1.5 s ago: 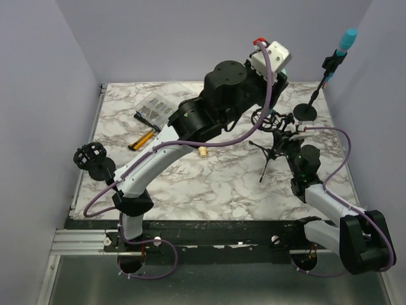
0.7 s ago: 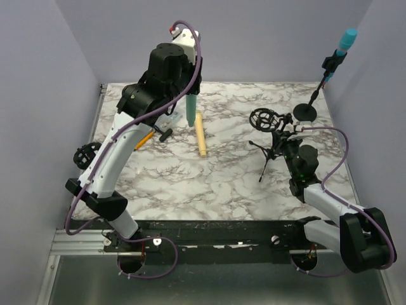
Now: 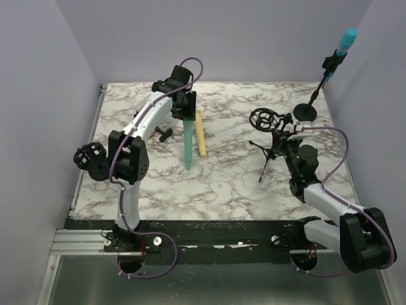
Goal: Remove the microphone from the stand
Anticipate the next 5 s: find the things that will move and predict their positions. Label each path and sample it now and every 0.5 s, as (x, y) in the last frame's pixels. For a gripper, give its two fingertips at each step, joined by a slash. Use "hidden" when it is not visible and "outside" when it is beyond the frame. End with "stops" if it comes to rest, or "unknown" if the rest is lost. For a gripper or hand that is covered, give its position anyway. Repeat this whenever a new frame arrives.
black tripod stand with shock mount: (269, 139) (269, 139) (269, 139) (269, 139) (262, 138) (258, 138) stops
robot's left gripper: (186, 119)/(194, 119) (185, 117)/(193, 116) (183, 123)/(191, 122) (182, 123)/(195, 120) (182, 115)/(198, 112) (211, 120)/(222, 120) (226, 122)/(235, 124) (226, 120)/(238, 123) (218, 121)/(231, 129) (214, 125)/(228, 133) (213, 124)/(227, 132)
robot's right gripper: (275, 130)/(278, 130) (275, 130)/(278, 130) (275, 130)/(278, 130) (274, 130)/(278, 130) (267, 131)/(270, 131) (253, 135)/(269, 133) (268, 143)/(288, 149) (277, 116)/(297, 123) (268, 116)/(281, 118) (269, 117)/(279, 119) (270, 118)/(278, 120)

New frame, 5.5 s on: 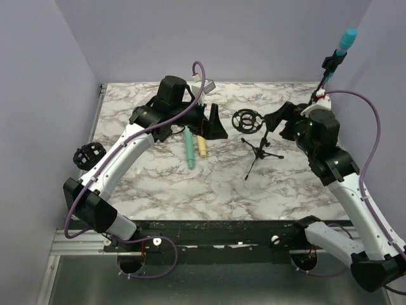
black tripod stand with shock mount: (258, 138) (258, 138) (258, 138) (258, 138) (258, 138) (251, 137) (245, 137) (245, 135) (251, 129) (254, 126) (255, 126)
robot's left gripper: (215, 128)/(228, 136) (216, 128)/(229, 135) (216, 127)/(229, 135) (216, 128)/(229, 135) (216, 128)/(229, 135) (216, 128)/(229, 135) (213, 126)/(227, 133) (208, 123)/(222, 123) (218, 114)/(228, 108) (233, 112)/(242, 104) (235, 114)/(244, 106)
robot's right gripper: (267, 116)/(288, 122) (292, 122)/(312, 134) (270, 147)/(276, 154) (267, 144)/(267, 147) (266, 143)/(266, 145) (264, 143)/(264, 143) (252, 140)/(253, 141) (256, 139)/(258, 140) (260, 137)/(262, 138) (262, 135)/(265, 136) (259, 143)/(273, 148)

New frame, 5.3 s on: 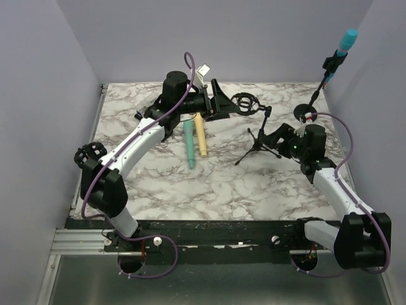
black tripod stand with shock mount: (255, 126) (255, 126) (255, 125) (256, 125) (253, 120) (252, 122) (251, 128) (251, 128) (251, 128) (258, 132) (299, 137)
robot's left gripper: (229, 114)/(239, 108) (208, 113)/(221, 116) (204, 122)/(217, 126) (201, 121)/(214, 125) stops
robot's right gripper: (261, 139)/(273, 145) (259, 138)/(262, 144) (259, 135)/(261, 139) (263, 134)/(264, 136) (259, 131)/(263, 132) (255, 135)/(268, 137) (259, 135)/(276, 138) (255, 129)/(271, 131) (253, 126)/(263, 127) (260, 126)/(265, 126) (307, 137)/(312, 141)

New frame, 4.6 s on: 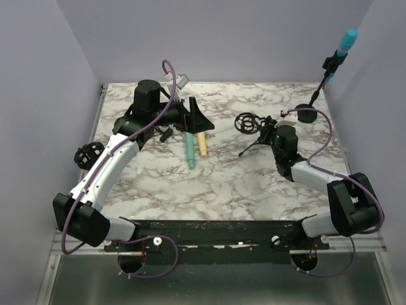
black tripod stand with shock mount: (259, 132) (302, 139) (320, 151) stops
blue microphone: (339, 55) (339, 55) (339, 55) (339, 55) (339, 55) (339, 55) (339, 55) (339, 55) (338, 54) (334, 51) (317, 54)
black round-base stand with clip: (317, 93) (317, 93) (317, 93) (317, 93) (317, 93) (317, 93) (317, 93) (317, 93) (316, 92) (313, 90) (297, 91)
robot's right gripper: (264, 126)/(269, 127) (316, 141)/(320, 146) (330, 154)/(336, 162) (321, 146)/(337, 164) (317, 141)/(333, 159) (319, 112)/(339, 127) (307, 81)/(329, 93) (310, 82)/(330, 89) (311, 79)/(326, 84) (315, 75)/(320, 77) (303, 76)/(306, 76)

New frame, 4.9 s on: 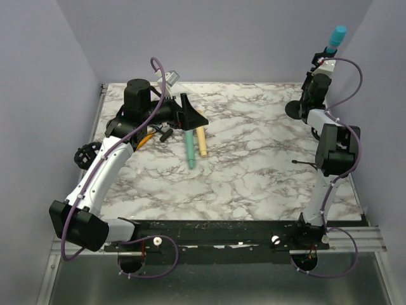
blue microphone: (329, 52) (284, 59) (251, 87) (242, 108) (238, 116) (236, 120) stops
black round-base stand with clip: (307, 89) (270, 97) (241, 128) (232, 150) (231, 154) stops
robot's left gripper: (195, 117)/(207, 120) (195, 117)/(207, 120) (195, 117)/(208, 120) (195, 118)/(208, 121) (195, 119)/(208, 121) (195, 119)/(208, 121) (197, 120)/(210, 122) (202, 123)/(215, 128) (202, 124)/(216, 134) (205, 128)/(221, 142) (212, 127)/(236, 136)
robot's right gripper: (309, 76)/(312, 76) (269, 82)/(273, 82) (236, 118)/(239, 117) (227, 142)/(230, 141) (221, 159)/(236, 154) (234, 164)/(254, 157) (244, 131)/(269, 126) (220, 113)/(248, 106) (223, 113)/(248, 106) (226, 112)/(239, 108) (225, 111)/(238, 107)

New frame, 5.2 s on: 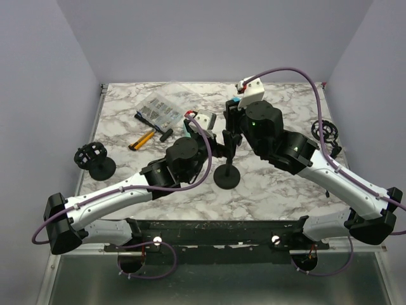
blue microphone: (235, 118) (236, 118) (236, 117) (236, 114) (241, 109) (264, 91) (274, 97) (241, 120) (221, 139) (216, 138) (215, 137)
black round-base stand with clip: (230, 157) (230, 157) (230, 156) (229, 156) (227, 156) (226, 157) (220, 158) (193, 160) (181, 161) (174, 163) (175, 162)
robot's left gripper: (213, 126)/(238, 134) (220, 129)/(245, 138) (224, 129)/(243, 136) (225, 132)/(237, 137) (227, 135)/(238, 141) (227, 135)/(238, 143) (212, 140)/(224, 147) (183, 143)/(195, 150) (168, 146)/(181, 152) (163, 145)/(176, 149) (165, 144)/(178, 149)
robot's right gripper: (226, 111)/(239, 107) (225, 111)/(239, 107) (225, 111)/(238, 107) (223, 110)/(237, 106) (239, 98)/(253, 94) (265, 79)/(280, 77) (270, 85)/(286, 84) (236, 106)/(248, 104) (214, 121)/(223, 120) (208, 121)/(217, 120) (206, 122)/(218, 121)

